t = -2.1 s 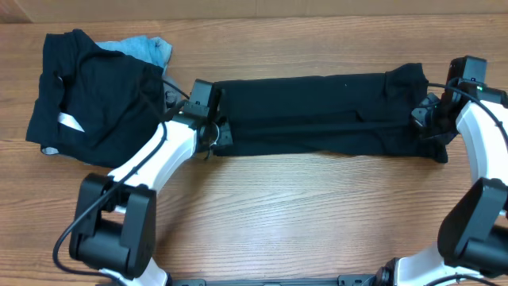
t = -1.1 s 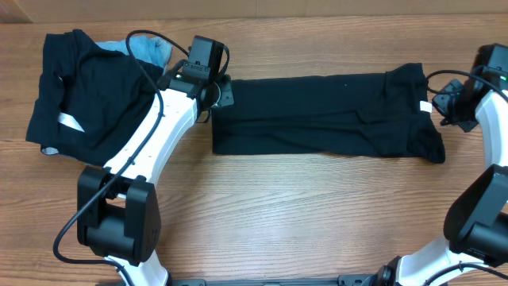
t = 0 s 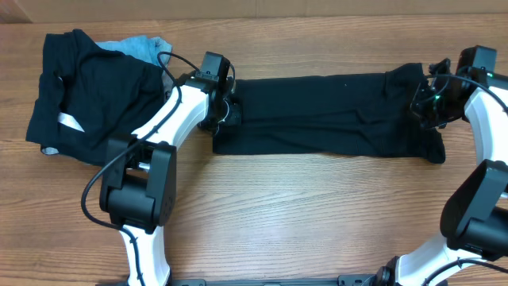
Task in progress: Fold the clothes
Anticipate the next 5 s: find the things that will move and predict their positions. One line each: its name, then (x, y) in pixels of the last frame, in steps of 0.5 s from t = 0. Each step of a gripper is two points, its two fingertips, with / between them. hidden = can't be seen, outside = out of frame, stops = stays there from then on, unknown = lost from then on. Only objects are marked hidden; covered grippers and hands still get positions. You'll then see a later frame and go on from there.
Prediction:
robot's left gripper: (235, 124)/(235, 124) (231, 124)/(231, 124) (229, 124)/(229, 124) (229, 124)/(229, 124) (229, 125)/(229, 125) (228, 116)/(228, 116) (231, 81)/(231, 81) (225, 81)/(225, 81) (206, 98)/(239, 91) (214, 126)/(247, 116) (228, 122)/(254, 111)
robot's right gripper: (401, 110)/(401, 110) (392, 122)/(392, 122) (408, 102)/(422, 111) (395, 120)/(406, 128) (398, 98)/(398, 98) (415, 50)/(441, 73) (394, 84)/(394, 84) (410, 102)/(410, 102) (422, 52)/(443, 73) (421, 54)/(443, 74) (420, 57)/(443, 77)

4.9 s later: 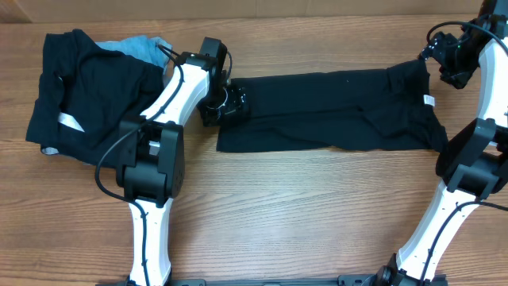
black t-shirt: (332, 110) (335, 110) (334, 110) (311, 102) (339, 106) (344, 107) (358, 109) stops
robot's left gripper: (223, 125)/(250, 114) (240, 116)/(254, 111) (234, 112)/(234, 112) (229, 64)/(230, 64) (345, 62)/(345, 62) (382, 88)/(382, 89) (357, 70)/(394, 84) (328, 54)/(329, 54) (345, 85)/(345, 85) (332, 94)/(332, 94) (332, 94)/(332, 94)
robot's right gripper: (420, 57)/(442, 77) (419, 59)/(442, 78) (418, 61)/(441, 81) (445, 56)/(471, 84) (461, 69)/(479, 92) (471, 66)/(471, 66) (489, 71)/(489, 71) (417, 65)/(417, 65) (376, 113)/(376, 113) (389, 136)/(389, 136) (367, 112)/(367, 112)

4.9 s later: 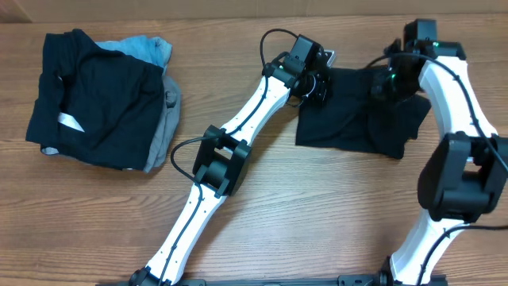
black t-shirt: (360, 110) (359, 110) (357, 110) (360, 110) (350, 104) (350, 104) (350, 104) (350, 104) (348, 104) (341, 103) (269, 63)
robot's left gripper: (332, 94)/(332, 94) (332, 94)/(332, 94) (325, 89)/(325, 89) (319, 89)/(319, 89) (300, 68)/(311, 68) (267, 80)/(297, 74) (288, 97)/(315, 90) (295, 101)/(324, 97) (296, 100)/(324, 97) (303, 99)/(317, 98) (305, 86)/(305, 86)
robot's right gripper: (371, 97)/(371, 97) (370, 148)/(370, 148) (379, 127)/(379, 127) (398, 156)/(398, 156) (405, 113)/(405, 113) (409, 96)/(409, 96) (420, 94)/(420, 94) (417, 111)/(417, 111) (402, 112)/(402, 112) (370, 108)/(370, 108) (401, 103)/(401, 103)

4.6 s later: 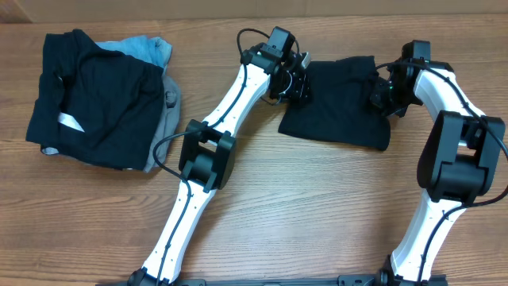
black t-shirt: (340, 103) (251, 53) (163, 3) (99, 28) (83, 28) (89, 41) (91, 54) (92, 67) (94, 78) (96, 80) (97, 82)
robot's left gripper: (306, 100)/(313, 100) (294, 59)/(295, 59) outside outside outside outside (58, 39)/(59, 39) (60, 37)/(60, 36) (75, 88)/(75, 88) (63, 125)/(96, 93) (54, 100)/(54, 100)
robot's right gripper: (370, 108)/(370, 108) (415, 91)/(415, 91) (412, 81)/(412, 81) (402, 80)/(402, 80) (389, 83)/(389, 83) (383, 86)/(383, 86) (382, 81)/(382, 82) (380, 81)/(380, 81) stops

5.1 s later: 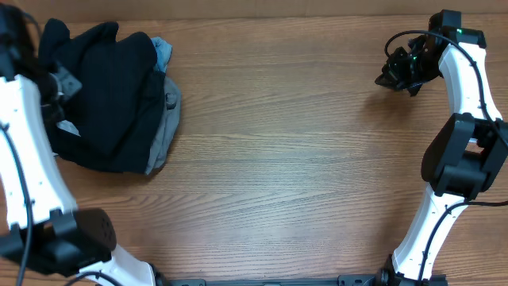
black t-shirt: (97, 82) (98, 85) (98, 88) (96, 89) (94, 91) (92, 92) (90, 93) stops
robot's left gripper: (68, 106)/(69, 106) (69, 117)/(69, 117) (60, 85)/(60, 84) (35, 32)/(35, 32) (99, 58)/(99, 58) (65, 54)/(65, 54) (41, 54)/(42, 54) (79, 1)/(79, 1) (79, 18)/(131, 9) (80, 27)/(132, 18) (46, 54)/(107, 39)
robot's right gripper: (377, 82)/(377, 82) (377, 82)/(377, 82) (377, 85)/(377, 85) (377, 86)/(377, 86) (310, 50)/(310, 50) (313, 49)/(313, 49) (319, 51)/(319, 51) (386, 52)/(386, 52) (380, 59)/(418, 73) stops

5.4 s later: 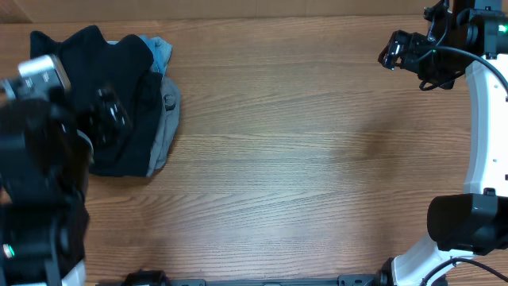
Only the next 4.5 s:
robot's left gripper: (52, 105)/(108, 85) (81, 178)/(130, 162) (103, 176)/(145, 163) (115, 176)/(152, 163) stops
robot's right gripper: (380, 60)/(418, 73) (380, 60)/(418, 73) (380, 60)/(418, 73) (380, 60)/(418, 73) (380, 60)/(418, 73) (408, 16)/(453, 28) (378, 112)/(423, 111) (371, 157)/(414, 154) (368, 163)/(410, 159) (361, 162)/(401, 158)

